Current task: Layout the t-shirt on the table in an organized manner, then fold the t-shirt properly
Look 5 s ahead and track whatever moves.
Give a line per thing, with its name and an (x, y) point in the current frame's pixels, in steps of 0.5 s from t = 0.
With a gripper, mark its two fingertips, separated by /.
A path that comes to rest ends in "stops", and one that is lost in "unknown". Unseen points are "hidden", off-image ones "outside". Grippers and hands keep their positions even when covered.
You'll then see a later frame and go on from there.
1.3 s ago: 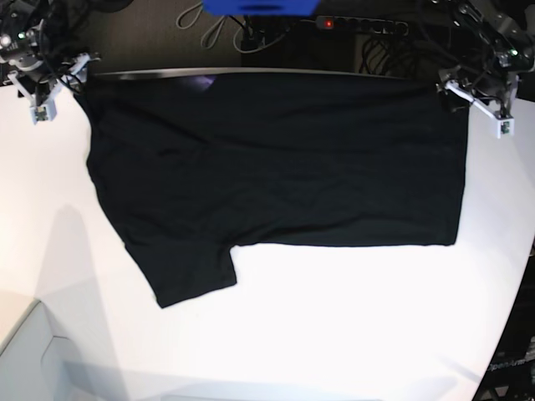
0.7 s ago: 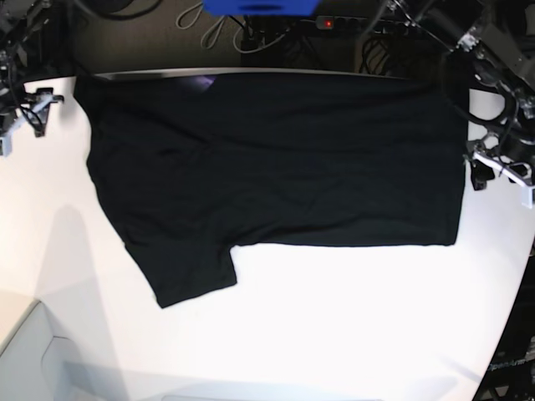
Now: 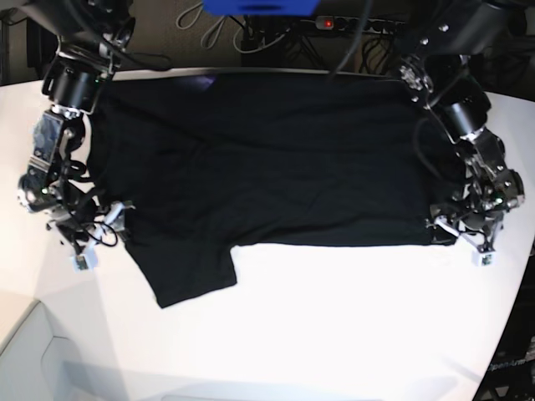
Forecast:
black t-shirt: (264, 167) (264, 167) (264, 167) (264, 167) (264, 167) (264, 167) (263, 166) (262, 165) (261, 161) (262, 156) (262, 152)
robot's left gripper: (462, 236)/(433, 239) (462, 241)/(434, 245) (448, 242)/(421, 248) (454, 248)/(427, 253) (450, 241)/(424, 247) (452, 237)/(439, 241) (442, 240)/(441, 240) (432, 230)/(431, 230) (443, 238)/(442, 238) (443, 229)/(442, 230) (464, 228)/(463, 228)
robot's right gripper: (128, 236)/(101, 241) (150, 237)/(124, 241) (145, 239)/(119, 242) (139, 242)/(114, 243) (138, 242)/(113, 243) (135, 241)/(115, 242) (126, 236)/(124, 236) (115, 248)/(113, 248) (99, 246)/(97, 246) (94, 222)/(92, 222) (95, 214)/(93, 215)

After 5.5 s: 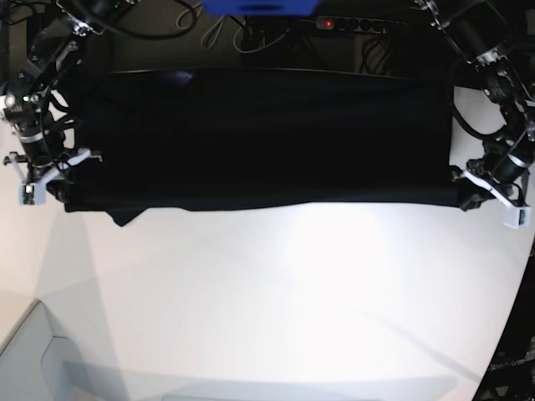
black t-shirt: (259, 140) (259, 129) (258, 127) (251, 142) (241, 161) (249, 162) (252, 154) (250, 149) (245, 147) (238, 144) (236, 142)
robot's left gripper: (464, 208)/(462, 208) (465, 191)/(464, 191) (459, 164)/(458, 164) (413, 175)/(412, 176) (411, 207)/(410, 207) (460, 219)/(459, 219) (461, 186)/(460, 186) (452, 154)/(451, 154) (447, 146)/(446, 146) (446, 150)/(429, 151) (450, 147)/(434, 149)
robot's right gripper: (68, 201)/(66, 201) (80, 168)/(78, 168) (103, 158)/(101, 158) (118, 172)/(116, 172) (93, 212)/(91, 211) (67, 217)/(65, 217) (72, 192)/(70, 192) (82, 168)/(80, 168) (84, 152)/(82, 152) (65, 143)/(41, 139) (38, 166)/(14, 159)

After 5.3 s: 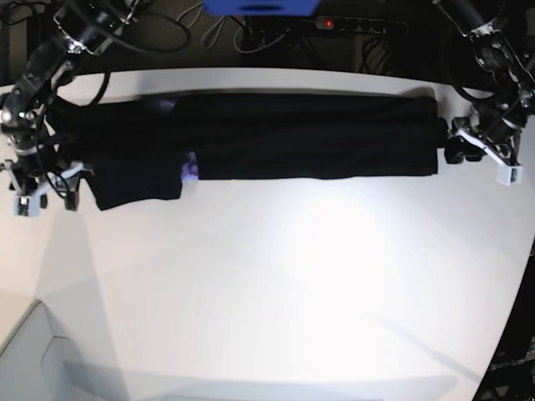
black t-shirt: (239, 140) (239, 140) (239, 140) (241, 140) (243, 139) (238, 138) (235, 138) (235, 138) (236, 139) (242, 144) (249, 149)
robot's left gripper: (465, 160)/(448, 160) (465, 156)/(447, 157) (464, 156)/(446, 157) (459, 157)/(442, 158) (459, 158)/(442, 159) (460, 157)/(442, 158) (454, 148)/(419, 150) (435, 148)/(401, 152) (412, 152)/(376, 151) (393, 147)/(369, 145) (398, 154)/(394, 153)
robot's right gripper: (70, 208)/(45, 205) (107, 203)/(84, 201) (101, 200)/(99, 200) (80, 186)/(78, 186) (83, 153)/(81, 153) (74, 147)/(73, 147) (86, 150)/(79, 149) (93, 148)/(76, 145) (93, 148)/(76, 145) (93, 149)/(76, 145) (105, 153)/(87, 150)

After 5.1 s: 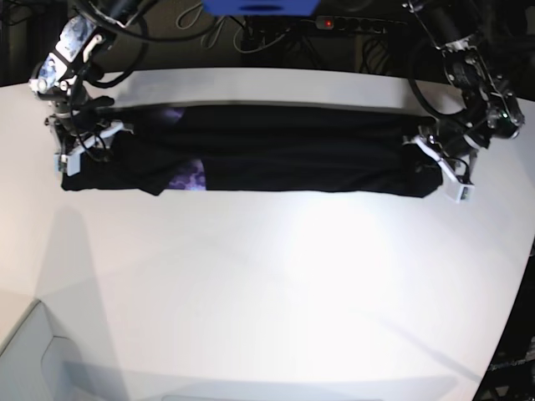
black t-shirt: (250, 150) (259, 162) (244, 162) (230, 161) (226, 161) (223, 161) (222, 160) (222, 158) (225, 155) (229, 154) (233, 155)
robot's left gripper: (409, 168)/(405, 167) (434, 200)/(430, 200) (344, 199)/(340, 199) (287, 179)/(282, 177) (278, 182)/(274, 180) (261, 180)/(257, 177) (255, 191)/(228, 177) (309, 204)/(290, 200) (325, 186)/(315, 184) (337, 180)/(328, 179) (341, 179)/(332, 178)
robot's right gripper: (118, 154)/(100, 152) (142, 156)/(125, 155) (153, 157)/(134, 156) (152, 157)/(134, 157) (152, 157)/(134, 157) (152, 157)/(134, 157) (152, 158)/(134, 158) (157, 159)/(139, 159) (142, 173)/(109, 175) (138, 175)/(106, 173) (131, 173)/(99, 172)

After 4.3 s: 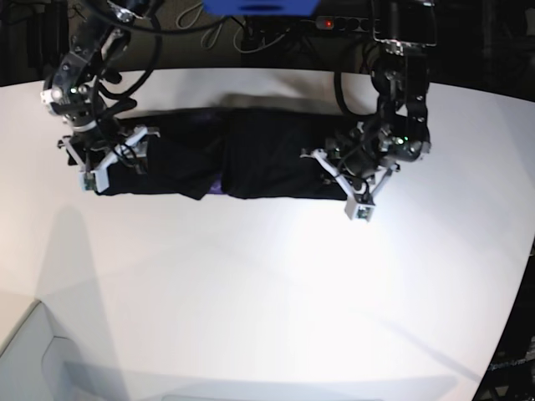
black t-shirt: (227, 154) (232, 155) (236, 156) (241, 160) (247, 165) (279, 166) (288, 173) (287, 171) (292, 172) (297, 172) (297, 174)
robot's left gripper: (328, 179)/(319, 177) (341, 179)/(332, 178) (341, 179)/(332, 178) (341, 179)/(332, 178) (341, 179)/(332, 179) (342, 179)/(332, 179) (349, 189)/(339, 189) (395, 162)/(386, 163) (371, 168)/(371, 168) (357, 171)/(357, 171) (358, 161)/(358, 161)
robot's right gripper: (145, 173)/(111, 175) (126, 176)/(94, 175) (142, 167)/(111, 165) (135, 168)/(131, 167) (140, 196)/(135, 198) (254, 179)/(249, 182) (307, 180)/(302, 184) (293, 186)/(289, 190) (302, 195)/(297, 199) (329, 174)/(326, 179) (325, 180)/(322, 184)

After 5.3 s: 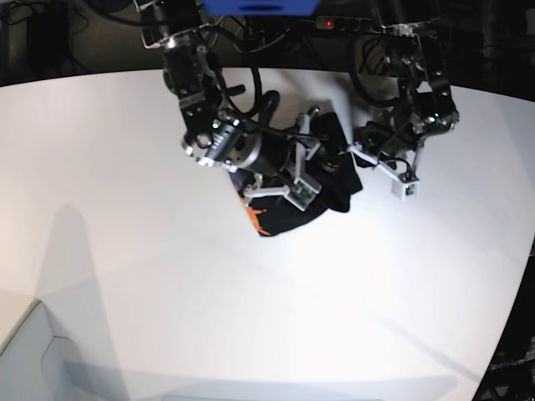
black t-shirt: (297, 174) (299, 172) (299, 172) (299, 172) (299, 172) (299, 172) (299, 172) (297, 174) (284, 176) (284, 175) (290, 179)
robot's left gripper: (359, 159)/(359, 159) (369, 143)/(369, 143) (386, 153)/(386, 153) (376, 165)/(369, 168) (354, 169)/(339, 176) (363, 158)/(351, 170) (348, 152)/(326, 170) (341, 165)/(324, 174) (319, 169)/(314, 171) (322, 169)/(317, 171) (325, 171)/(320, 173)
robot's right gripper: (331, 171)/(316, 189) (338, 183)/(313, 211) (296, 174)/(270, 196) (296, 157)/(271, 180) (248, 157)/(222, 181) (228, 163)/(198, 187) (228, 162)/(198, 186) (217, 167)/(186, 190) (256, 200)/(253, 203) (252, 185)/(251, 186) (236, 189)/(235, 190)

